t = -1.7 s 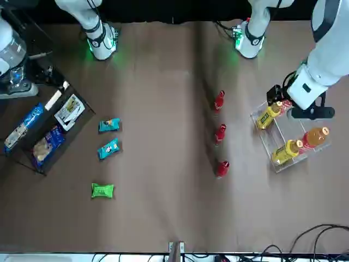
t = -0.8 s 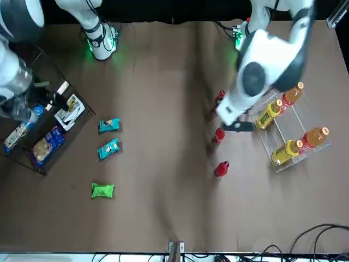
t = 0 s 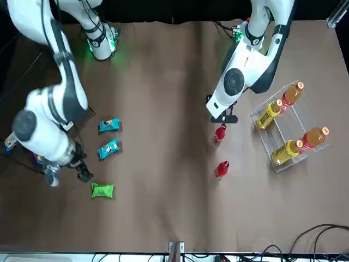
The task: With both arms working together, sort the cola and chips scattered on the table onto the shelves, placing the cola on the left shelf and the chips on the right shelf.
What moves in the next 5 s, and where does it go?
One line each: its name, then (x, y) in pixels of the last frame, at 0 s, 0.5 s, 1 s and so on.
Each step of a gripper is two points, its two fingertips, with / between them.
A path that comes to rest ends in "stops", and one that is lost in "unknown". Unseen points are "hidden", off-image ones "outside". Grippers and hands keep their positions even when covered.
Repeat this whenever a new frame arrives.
green snack packet: (103, 191) (103, 191) (103, 191) (102, 190) (94, 187) (67, 163) (25, 119) (1, 95) hidden hidden hidden
left gripper: (92, 175)/(85, 182) (96, 181)/(92, 192) (100, 185)/(98, 199) (99, 187)/(98, 199) (91, 185)/(89, 198) (62, 163)/(60, 176) (34, 132)/(33, 144) outside outside outside outside
right gripper: (208, 106)/(221, 111) (209, 101)/(223, 107) (211, 101)/(225, 106) (216, 119)/(229, 124) (219, 149)/(233, 154) (215, 163)/(229, 167) (215, 164)/(230, 168) (216, 163)/(230, 167) (218, 163)/(229, 166) stops

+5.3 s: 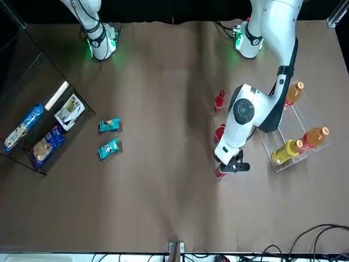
teal snack packet: (109, 149) (109, 149) (109, 149) (109, 149) (109, 149) (109, 149) (109, 149) (105, 149) (77, 145) (32, 116) (13, 92)
red cola bottle: (222, 170) (238, 148) (266, 113) (299, 79) (317, 74) (313, 82) (308, 88) (304, 91) (305, 90) (307, 86) (307, 85)
left gripper: outside outside (16, 105)/(12, 112) (46, 120)/(40, 130) (84, 139)/(80, 149) (102, 143)/(104, 156) (106, 143)/(110, 157) (103, 147)/(106, 158) (75, 144)/(78, 156) (34, 118)/(38, 131) outside
right gripper: (220, 163)/(228, 166) (238, 141)/(246, 145) (267, 106)/(276, 110) (306, 69)/(313, 76) (327, 63)/(333, 70) (322, 73)/(328, 80) (315, 78)/(322, 85) (310, 81)/(317, 87) (308, 80)/(318, 86) (302, 78)/(318, 84) (293, 79)/(310, 83)

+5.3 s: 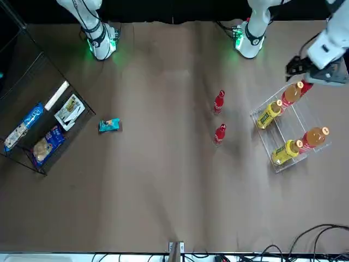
teal snack packet: (1, 75) (4, 81) (8, 85) (11, 88) (11, 88) (11, 88) (11, 88) (11, 88) (11, 88) hidden hidden
teal snack packet: (110, 125) (110, 125) (110, 125) (110, 125) (110, 125) (110, 125) (110, 125) (110, 123) (104, 128) (84, 121) (47, 92)
red cola bottle: (219, 135) (219, 135) (219, 135) (219, 135) (219, 135) (219, 136) (224, 135) (243, 128) (281, 113) (303, 108) (312, 107)
left gripper: outside outside outside (10, 85)/(11, 98) (47, 110)/(49, 120) (81, 120)/(82, 132) (101, 121)/(102, 135) (108, 120)/(110, 134) (101, 128)/(102, 141) (78, 121)/(77, 135) (39, 94)/(40, 108)
right gripper: (287, 79)/(305, 82) (256, 96)/(273, 99) (233, 113)/(249, 117) (215, 127)/(229, 131) (216, 128)/(227, 131) (218, 128)/(226, 131) (222, 128)/(230, 131) (241, 120)/(249, 124) (284, 102)/(292, 108) (312, 97)/(319, 103) (322, 95)/(328, 102)

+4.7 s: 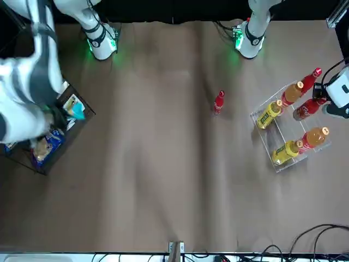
teal snack packet: (71, 111) (32, 78) (18, 61) (22, 59) (24, 58) (28, 60) (31, 62) stops
red cola bottle: (309, 109) (314, 105) (314, 102) (312, 101) (313, 100) stops
left gripper: (65, 112)/(64, 127) (24, 81)/(26, 95) (12, 64)/(14, 78) (16, 63)/(20, 77) (17, 61)/(24, 78) (21, 63)/(29, 81) (29, 71)/(35, 86) (41, 91)/(44, 102) (54, 109)/(53, 117) (54, 111)/(52, 118) (49, 107)/(46, 114)
right gripper: (320, 97)/(326, 104) (324, 93)/(330, 100) (324, 90)/(331, 97) (320, 89)/(328, 95) (316, 86)/(329, 94) (284, 88)/(300, 96) (237, 92)/(251, 99) (218, 94)/(230, 100) (214, 94)/(227, 100) stops

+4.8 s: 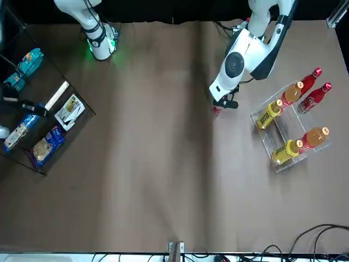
red cola bottle: (219, 103) (219, 103) (219, 104) (219, 104) (219, 104) (219, 105) (233, 110) (266, 116) (290, 113) (309, 111) (326, 111)
left gripper: (47, 110)/(44, 116) (52, 103)/(48, 110) (57, 93)/(53, 99) (58, 91)/(54, 98) (59, 90)/(55, 97) (58, 89)/(55, 96) (51, 91)/(48, 98) (52, 91)/(48, 98) stops
right gripper: (213, 93)/(226, 99) (213, 94)/(226, 99) (217, 96)/(225, 99) (217, 96)/(225, 100) (217, 96)/(225, 100) (218, 96)/(226, 100) (232, 102)/(239, 105) (266, 108)/(274, 112) (291, 105)/(300, 109) (313, 104)/(321, 109) (332, 103)/(339, 109)

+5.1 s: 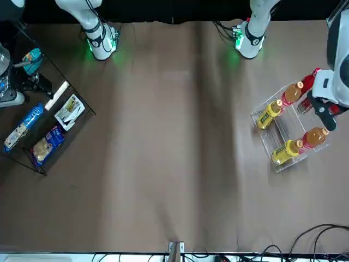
red cola bottle: (331, 111) (332, 116) (333, 122) (333, 126) (330, 125) (327, 125) (325, 123) (324, 121) (326, 119) stops
right gripper: (337, 103)/(344, 109) (339, 108)/(346, 114) (341, 113)/(347, 119) (342, 116)/(348, 122) (341, 115)/(347, 122) (338, 114)/(345, 121) (337, 113)/(343, 119) (335, 110)/(345, 121) (327, 118)/(340, 135) (296, 116)/(311, 122) (274, 109)/(289, 116)

